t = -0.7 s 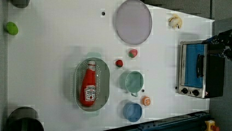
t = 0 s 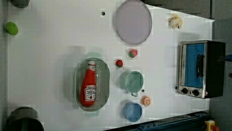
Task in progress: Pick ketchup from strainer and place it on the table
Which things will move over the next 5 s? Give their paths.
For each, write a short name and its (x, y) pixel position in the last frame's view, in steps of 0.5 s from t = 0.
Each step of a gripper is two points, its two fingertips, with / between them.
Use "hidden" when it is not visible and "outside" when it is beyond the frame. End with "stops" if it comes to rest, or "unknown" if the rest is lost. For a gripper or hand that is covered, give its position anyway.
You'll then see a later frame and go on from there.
red plush ketchup bottle: (88, 86) (88, 86) (88, 86) (88, 86) (88, 86) (88, 85) (87, 84) (88, 83) (101, 81) (128, 69) (168, 46)
black robot gripper: (217, 59)/(223, 59) (165, 74)/(170, 76) (113, 89)/(116, 94) (89, 94)/(92, 98) (83, 94)/(88, 95) (79, 92)/(87, 92) (78, 86)/(86, 87) (81, 85)/(87, 87) (92, 82)/(97, 84) (120, 70)/(126, 73) (162, 43)/(171, 51)

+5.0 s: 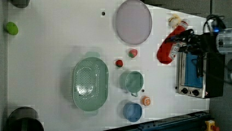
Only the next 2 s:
red plush ketchup bottle: (171, 44) (166, 54) (160, 63) (155, 69) (151, 71)
black robot gripper: (166, 41)/(175, 49) (161, 50)/(170, 58) (156, 59)/(164, 67) (154, 63)/(162, 72) (155, 60)/(163, 71)

